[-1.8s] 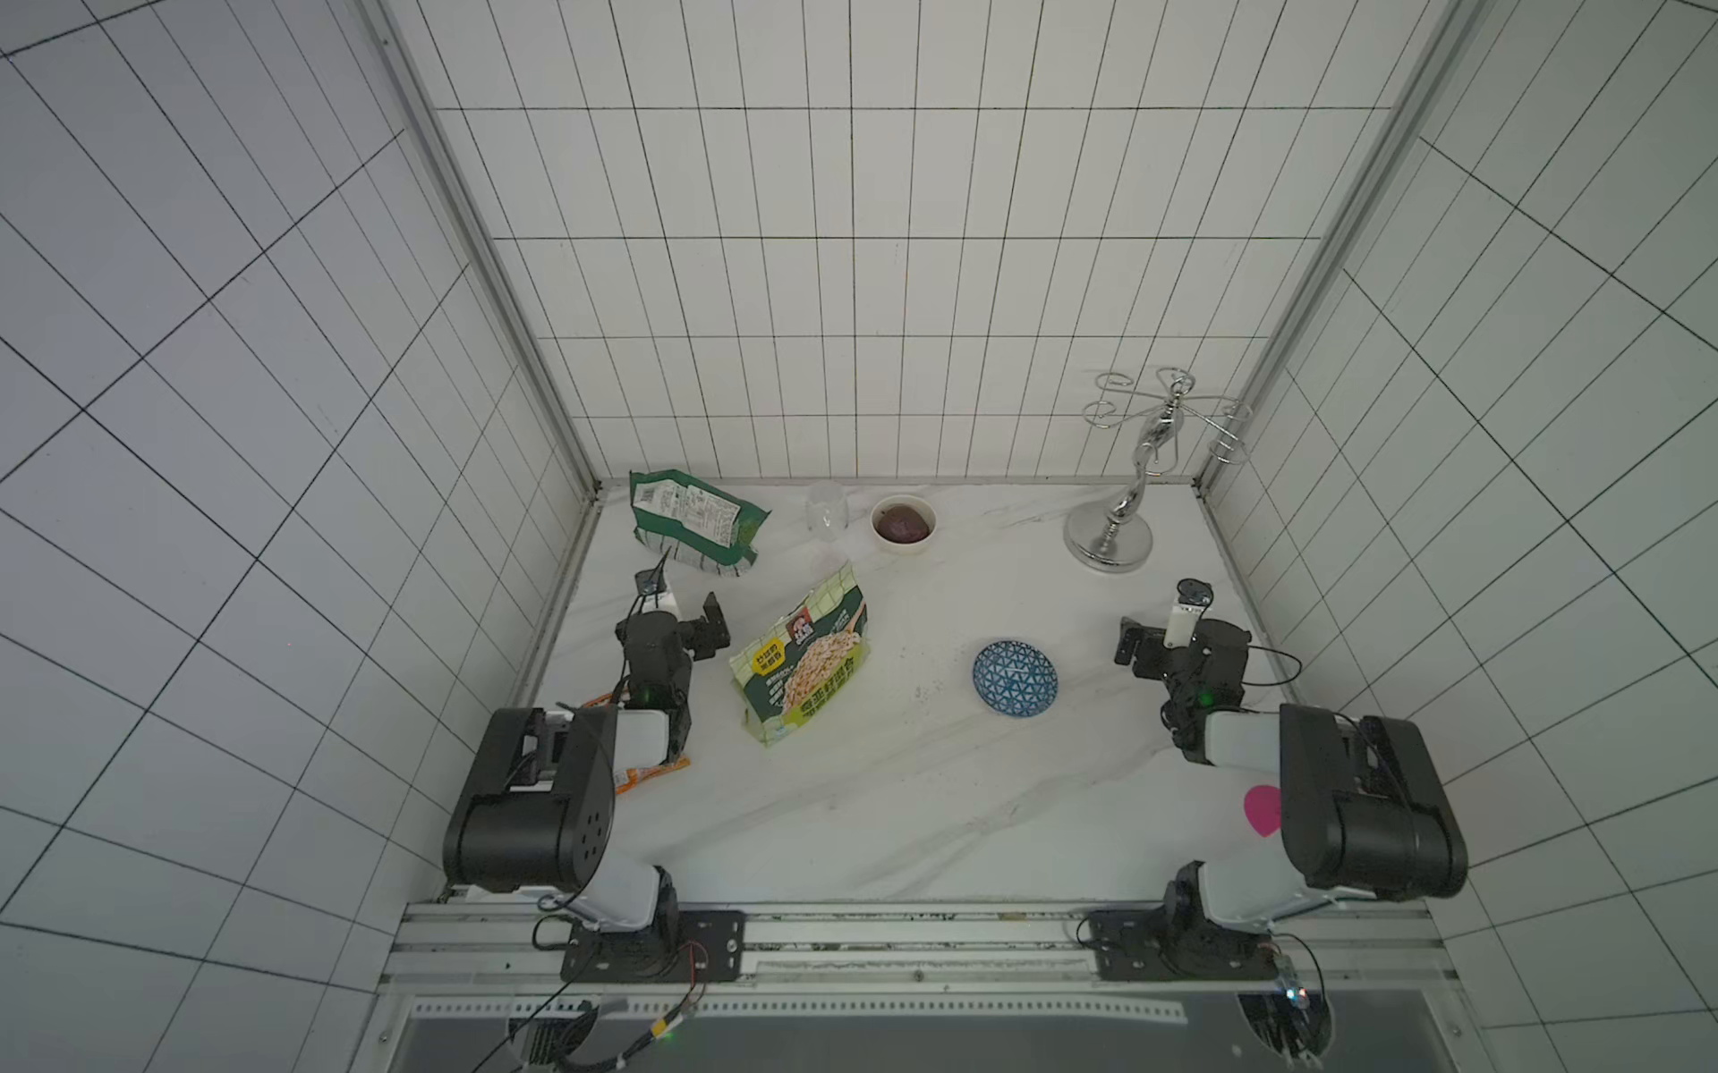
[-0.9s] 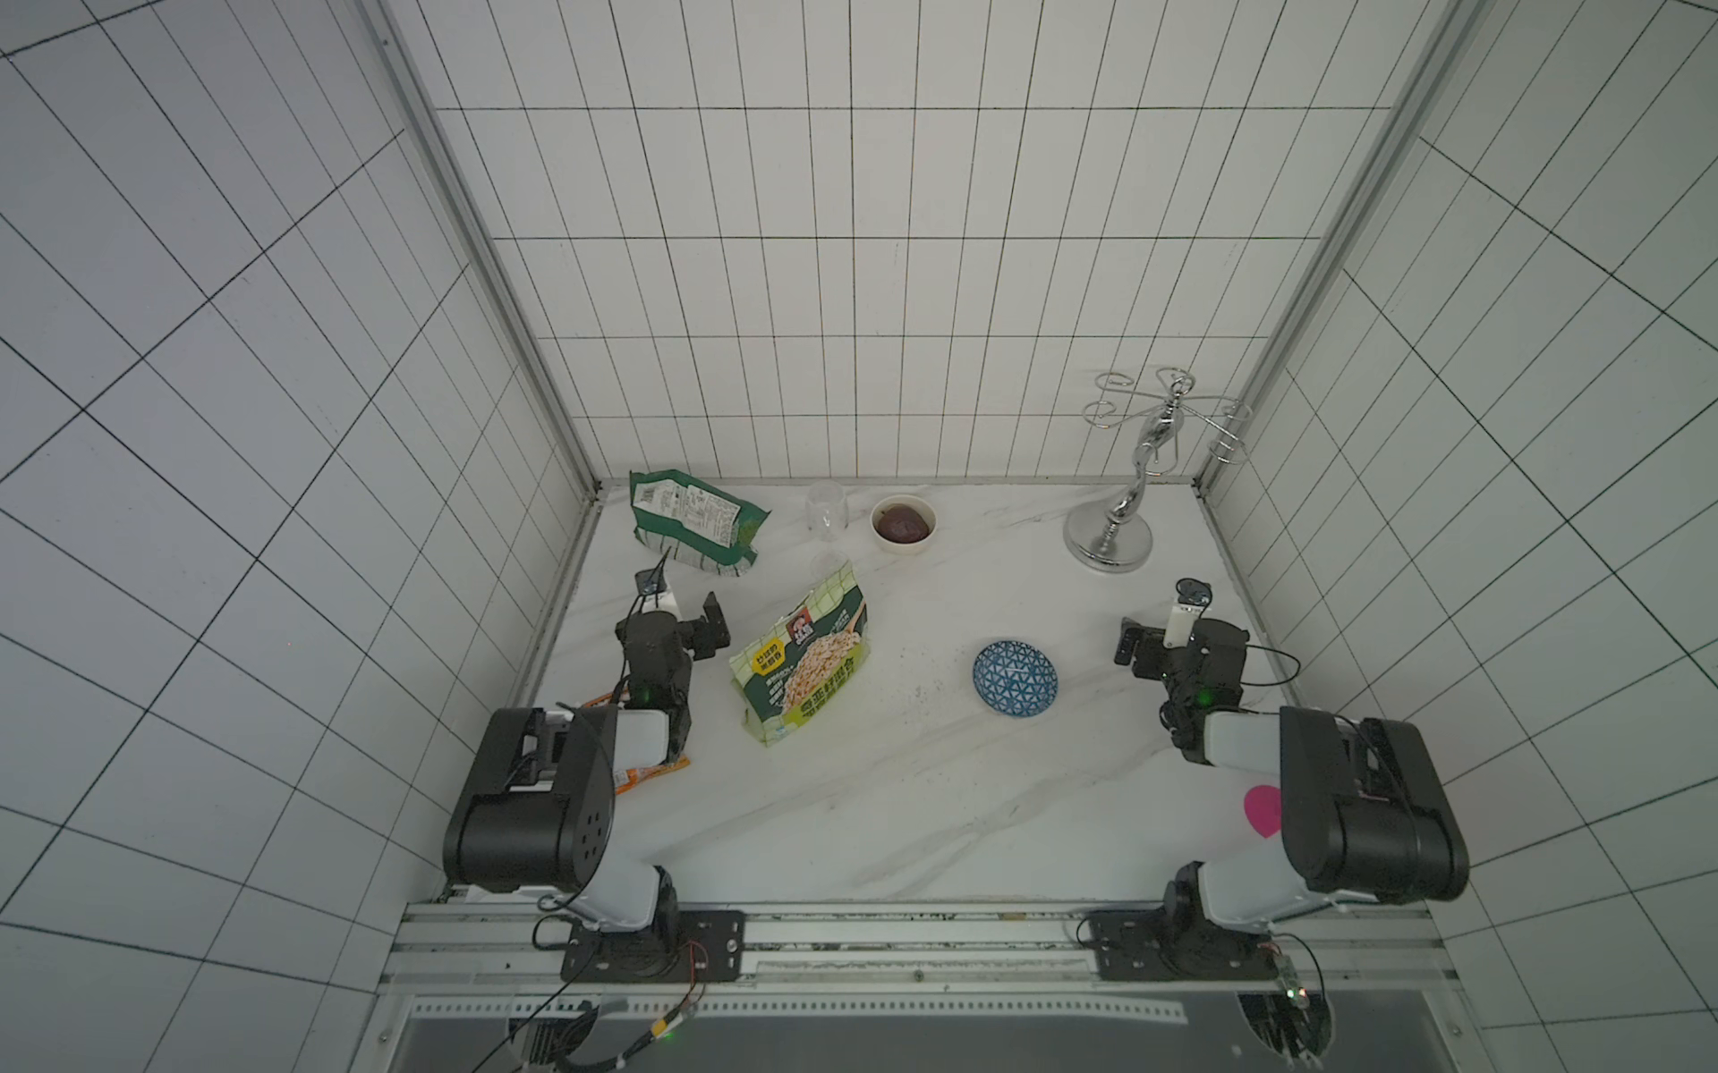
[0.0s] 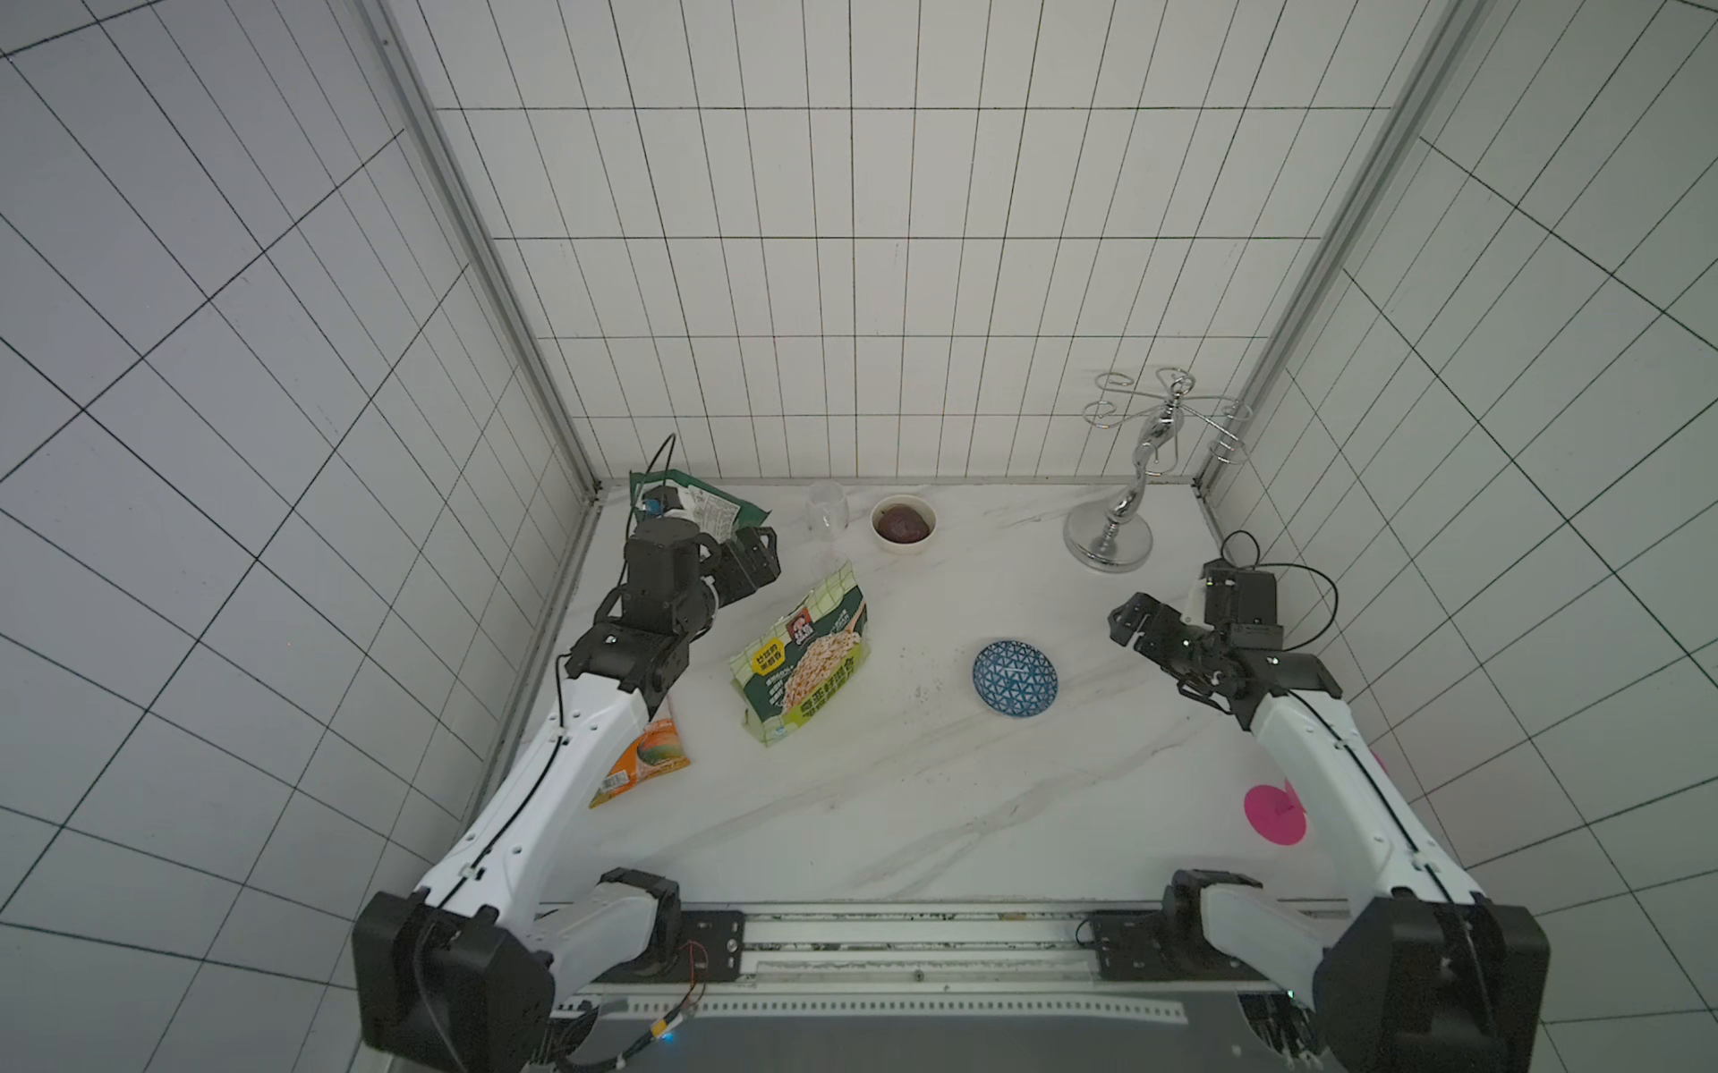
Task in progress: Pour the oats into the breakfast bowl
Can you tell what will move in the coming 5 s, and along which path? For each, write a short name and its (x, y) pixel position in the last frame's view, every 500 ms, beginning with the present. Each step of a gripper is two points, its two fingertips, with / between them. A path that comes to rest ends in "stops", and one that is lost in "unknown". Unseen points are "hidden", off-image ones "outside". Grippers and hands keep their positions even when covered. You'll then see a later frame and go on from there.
blue patterned bowl: (1015, 679) (1015, 679) (1015, 679) (957, 711) (899, 743) stops
green and yellow oats bag: (803, 657) (803, 657) (803, 657) (803, 657) (803, 657) (803, 657) (803, 657) (798, 660) (809, 657) (880, 626) (952, 596)
robot's left gripper: (711, 563)/(769, 535) (694, 638)/(756, 610) (688, 656)/(751, 627) (680, 658)/(744, 629) (684, 658)/(749, 632) (743, 599)/(814, 599) (760, 607)/(827, 617) (775, 624)/(821, 634) (786, 628)/(788, 628) (802, 572)/(804, 572) (935, 555)/(936, 555)
robot's right gripper: (1110, 615)/(1166, 649) (1040, 685)/(1089, 693) (1042, 681)/(1049, 682) (972, 719)/(975, 719) (920, 737)/(943, 735) (950, 710)/(994, 707) (1014, 721)/(1063, 726) (1011, 730)/(1061, 734) (1009, 732)/(1058, 736) (1019, 727)/(1067, 734) (1087, 713)/(1139, 728)

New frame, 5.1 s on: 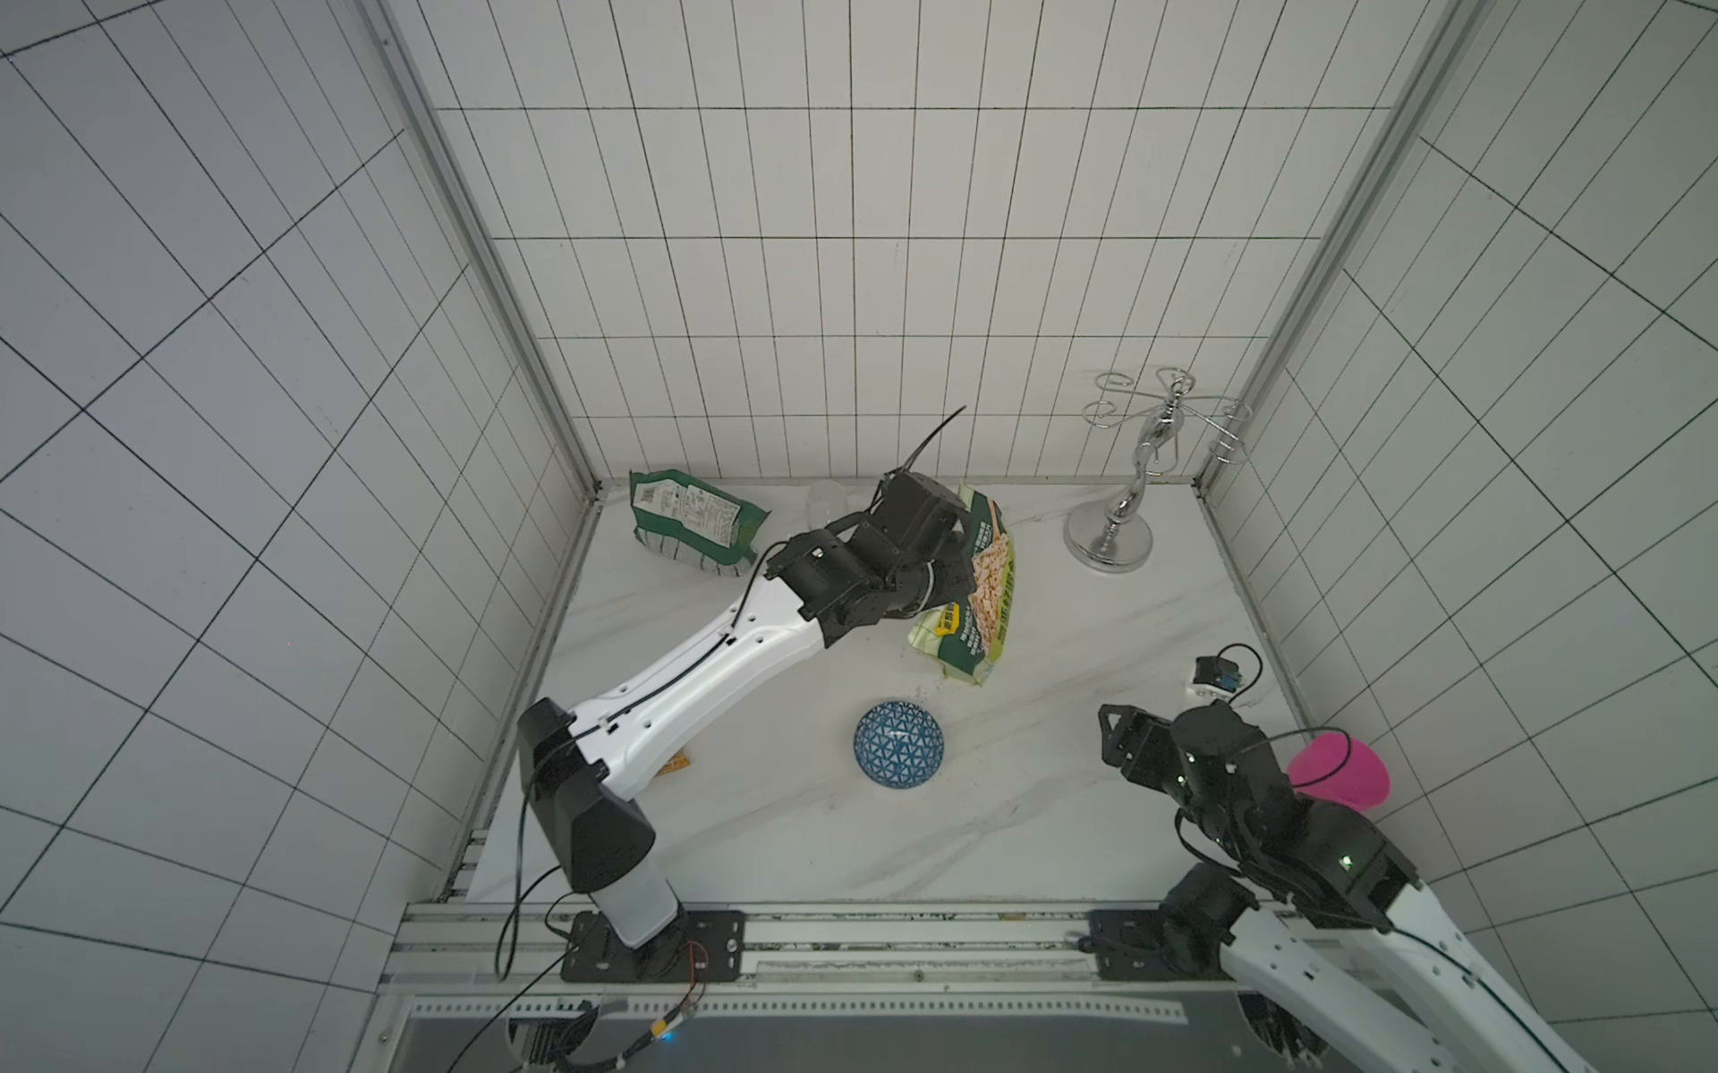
green and yellow oats bag: (966, 590) (975, 634) (983, 678) stops
robot's left gripper: (959, 571)/(961, 570) (998, 637)/(1000, 636) (991, 652)/(1015, 632) (927, 588)/(967, 561) (900, 628)/(927, 611) (939, 640)/(956, 630) (956, 645)/(969, 637) (972, 634)/(981, 627) (979, 638)/(985, 634) (972, 632)/(983, 624) (962, 632)/(973, 624)
robot's right gripper: (1100, 711)/(1152, 727) (1134, 717)/(1191, 739) (1117, 724)/(1177, 744) (1073, 706)/(1123, 714) (1005, 648)/(1033, 647) (988, 646)/(1013, 645) (988, 650)/(1011, 649) (1000, 647)/(1026, 645) (998, 651)/(1024, 650) stops

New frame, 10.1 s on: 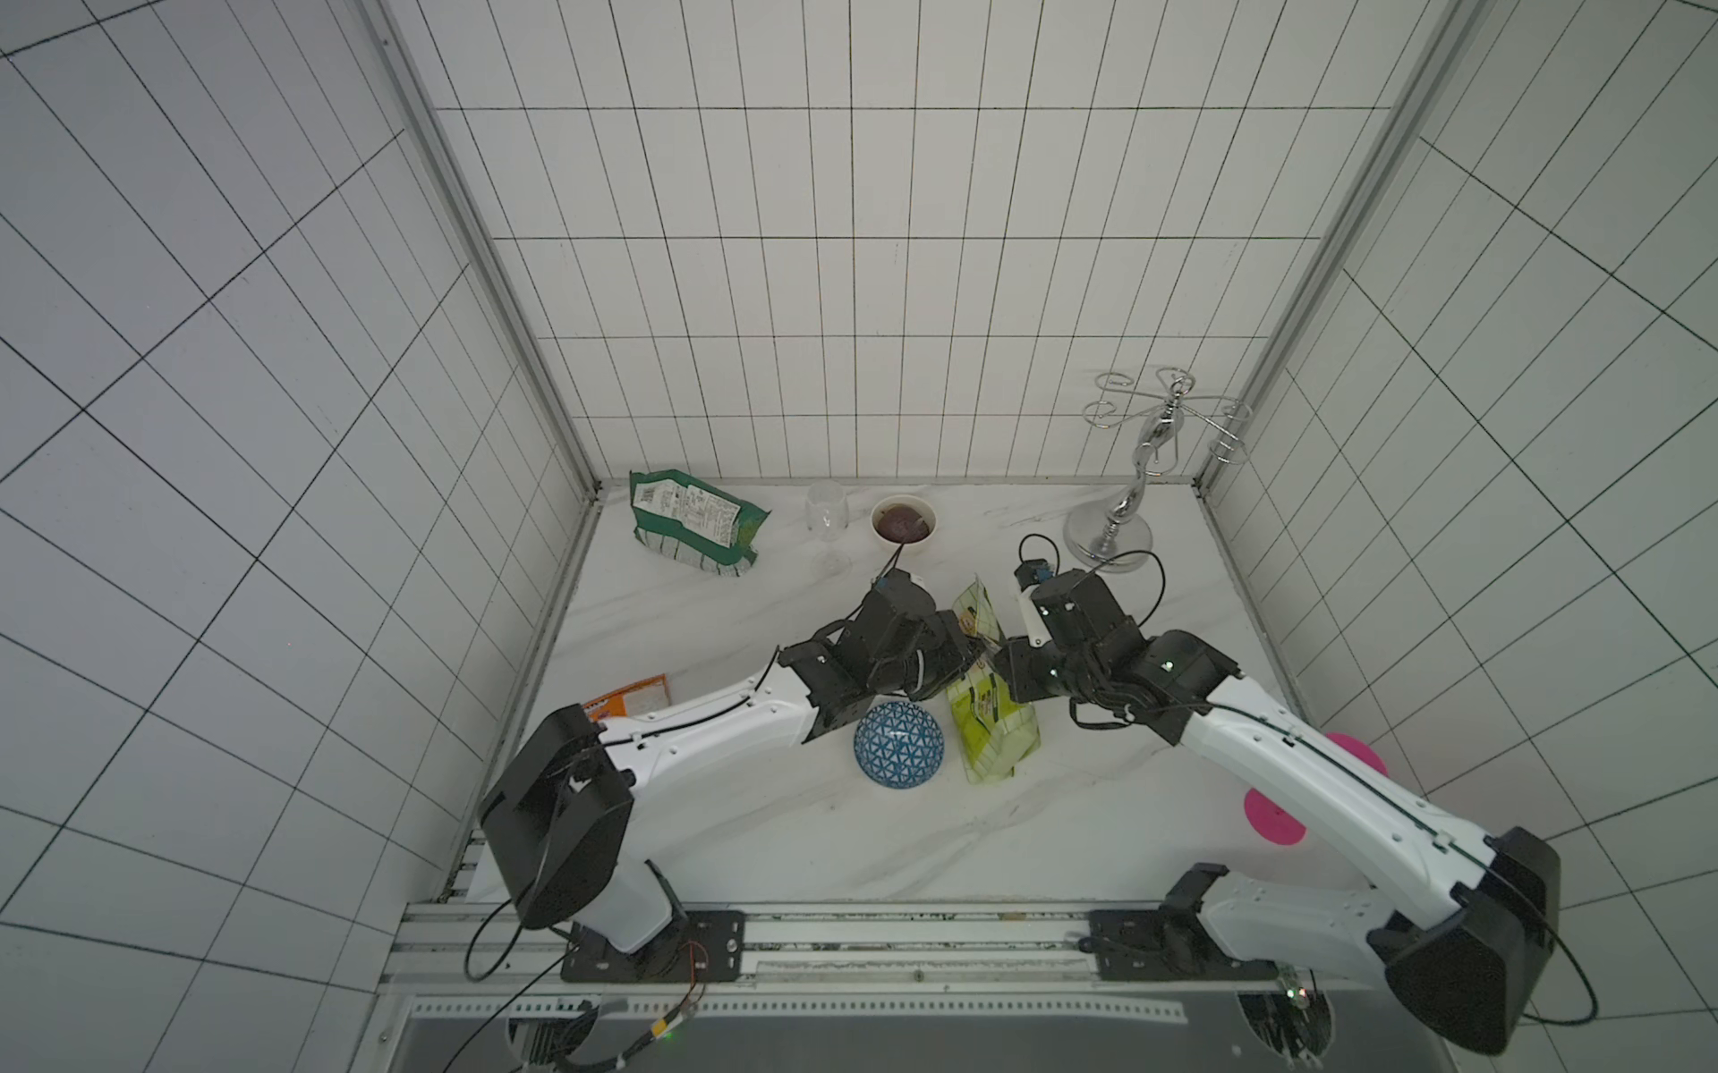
green and yellow oats bag: (988, 689) (994, 684) (1002, 679) (1007, 678) (1008, 676) (1009, 674) (1011, 663) (1013, 658) (1014, 661) (1006, 658) (991, 651)
robot's left gripper: (982, 649)/(983, 648) (980, 644)/(981, 643) (980, 622)/(981, 621) (961, 634)/(990, 614) (977, 646)/(1003, 631) (995, 628)/(997, 627) (987, 599)/(988, 598) (957, 606)/(993, 600) (988, 651)/(1020, 642) (985, 615)/(987, 614) (966, 618)/(968, 617)
robot's right gripper: (995, 661)/(1008, 658) (1019, 648)/(1020, 648) (1039, 637)/(1039, 637) (1011, 644)/(1036, 639) (1018, 645)/(1029, 643) (1036, 634)/(1037, 633) (1063, 598)/(1063, 598) (1040, 606)/(1053, 606) (1040, 611)/(1044, 612) (1047, 600)/(1047, 600) (1026, 583)/(1047, 585)

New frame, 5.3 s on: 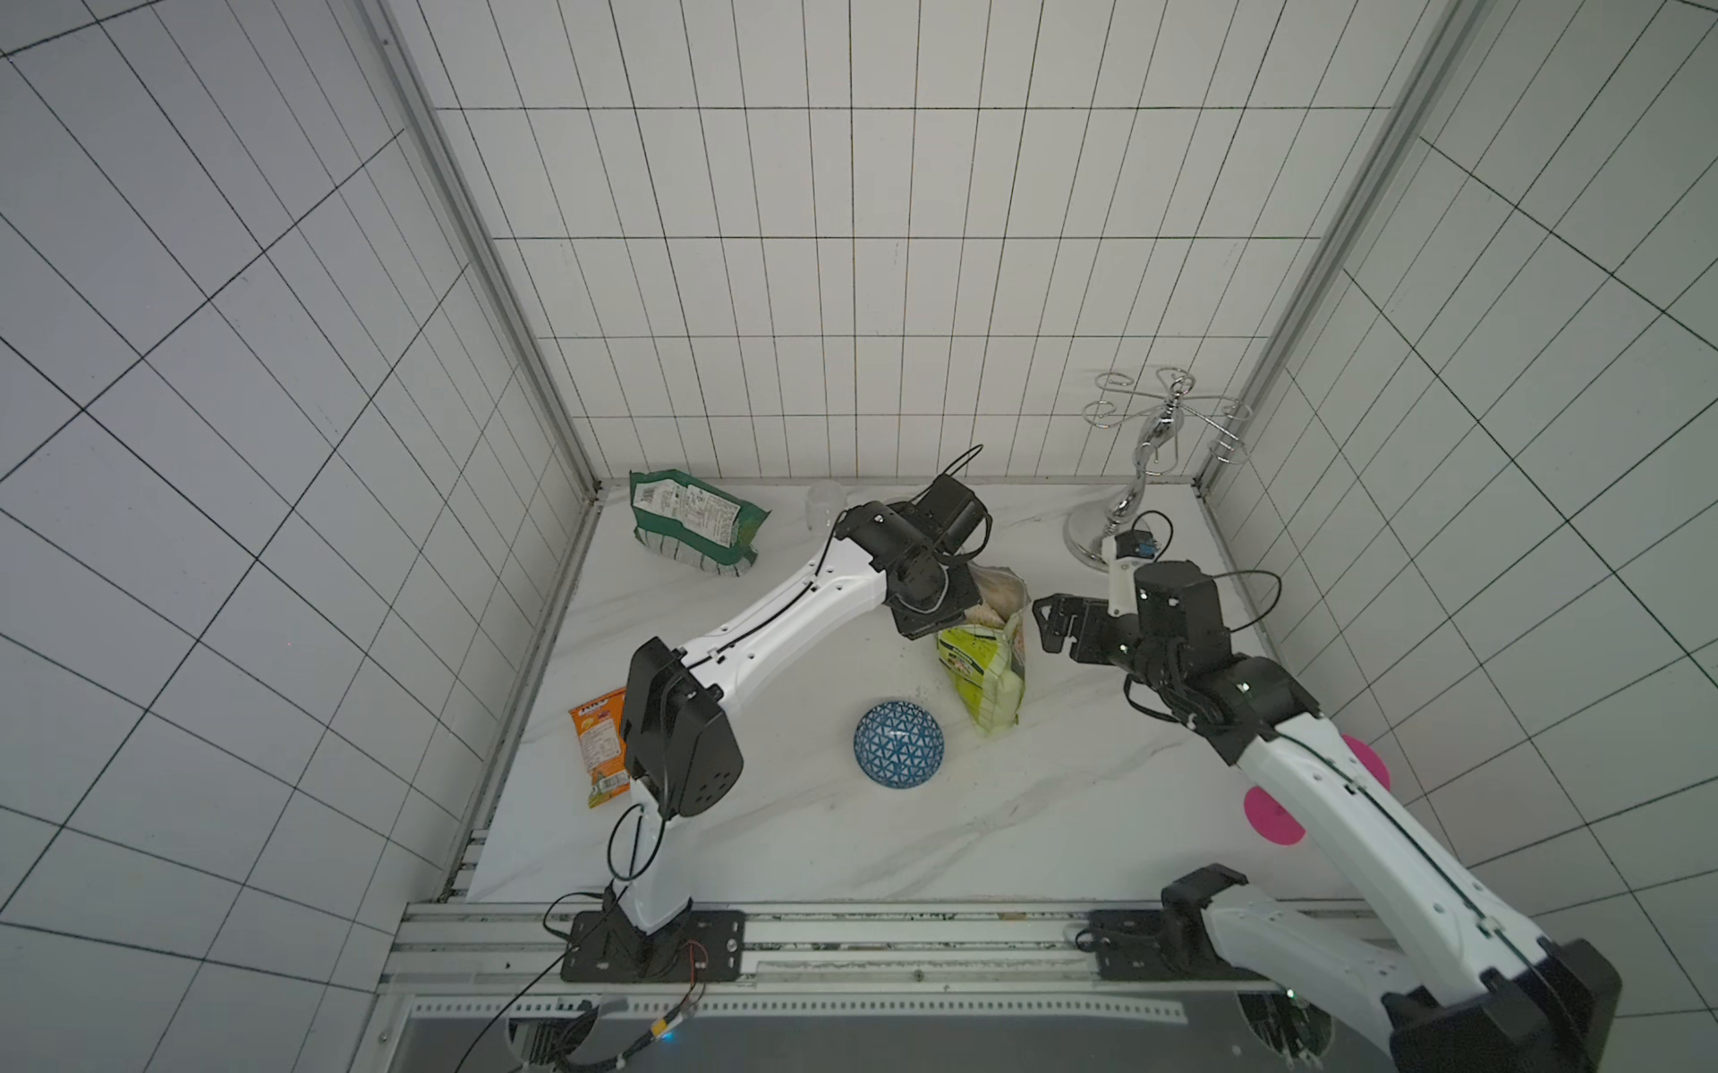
robot's left gripper: (957, 620)/(958, 620) (959, 619)/(961, 618) (962, 618)/(963, 617) (960, 616)/(961, 615) (959, 617)/(961, 616) (913, 589)/(951, 572) (907, 584)/(941, 574) (910, 594)/(917, 592) (887, 595)/(889, 595) (869, 604)/(877, 602) (837, 617)/(859, 610)
robot's right gripper: (1033, 606)/(1096, 611) (991, 717)/(1051, 702) (967, 710)/(1025, 689) (960, 694)/(1018, 675) (968, 669)/(1001, 659) (980, 666)/(989, 662) (989, 674)/(999, 669) (1001, 681)/(1010, 675) (1006, 674)/(1015, 667) (1011, 673)/(1020, 665) (1037, 687)/(1045, 676)

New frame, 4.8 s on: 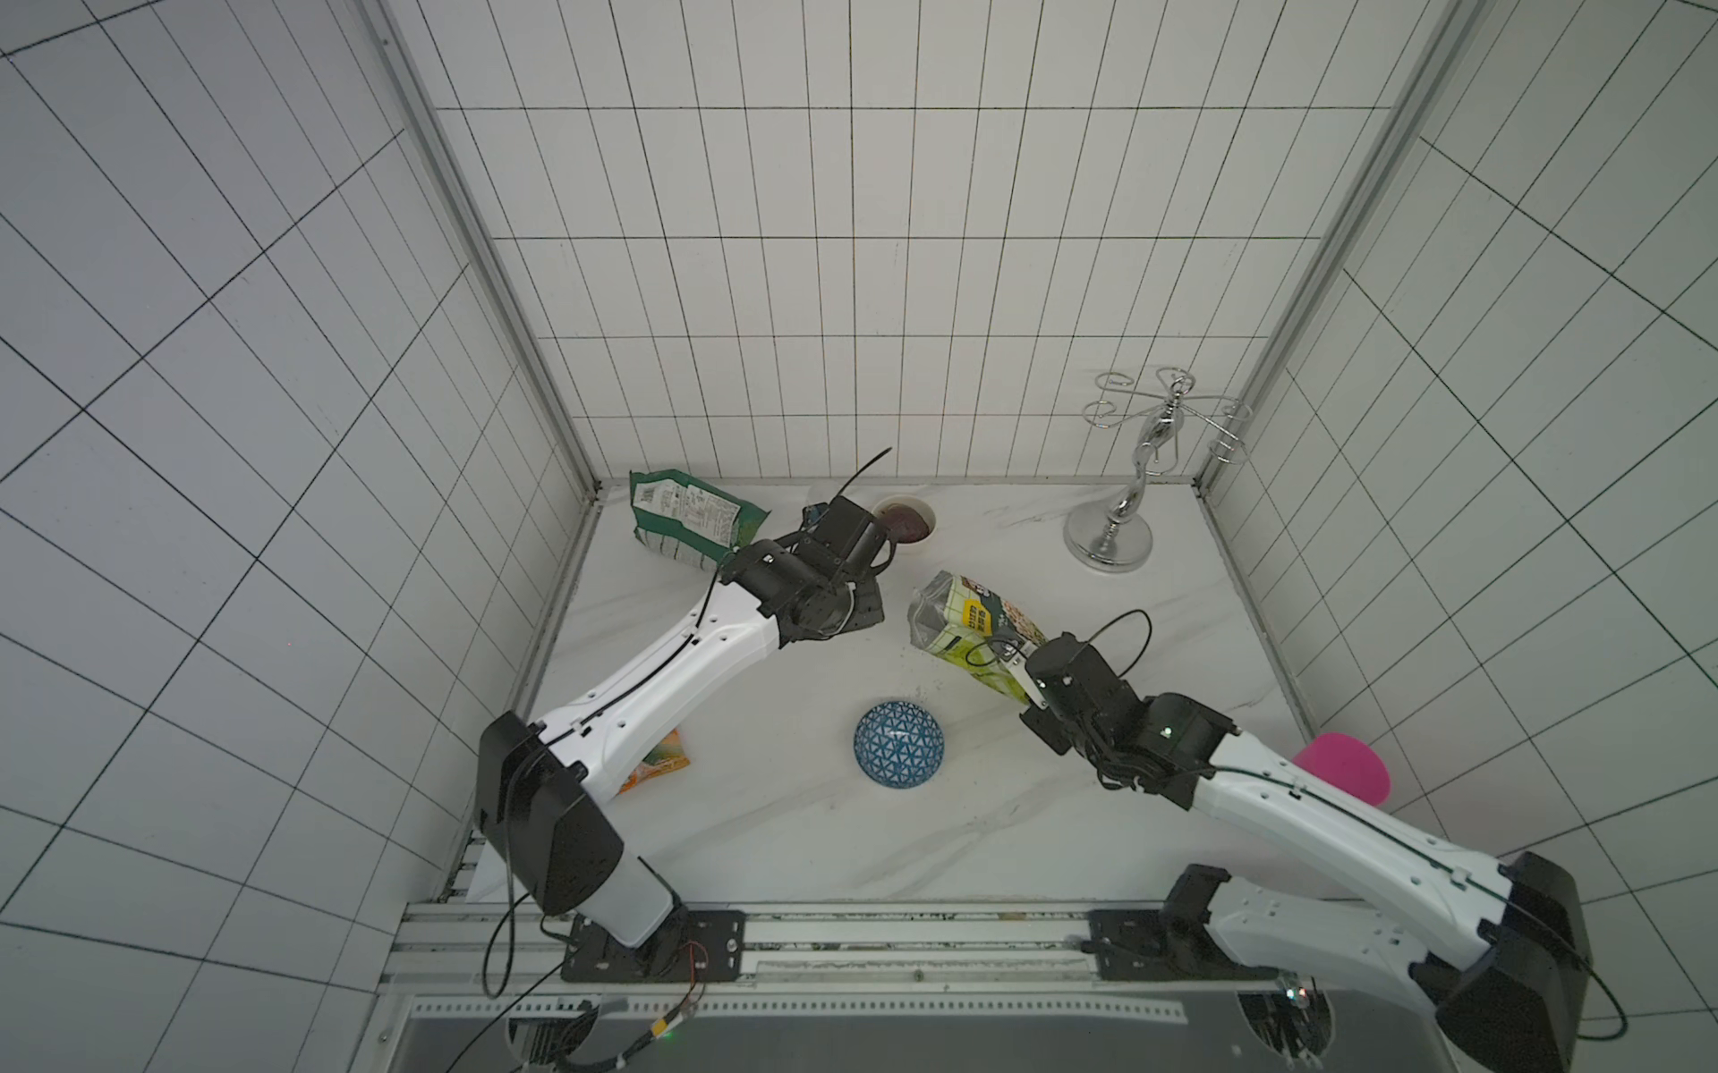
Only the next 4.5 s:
green and yellow oats bag: (980, 636) (981, 674) (990, 710) (999, 717) (1002, 717) (979, 710) (983, 715) (988, 721) (973, 719) (958, 719)
robot's left gripper: (843, 611)/(864, 606) (818, 634)/(841, 624) (828, 672)/(850, 661) (840, 688)/(862, 676) (839, 693)/(860, 680) (839, 695)/(859, 681) (834, 701)/(855, 688) stops
robot's right gripper: (1036, 681)/(1044, 672) (1048, 702)/(1053, 689) (1056, 718)/(1057, 704) (1057, 713)/(1055, 700) (1051, 709)/(1049, 697) (1042, 703)/(1039, 690) (1050, 704)/(1048, 690) (1056, 712)/(1056, 697) (1043, 697)/(1041, 683) (1031, 692)/(1028, 678)

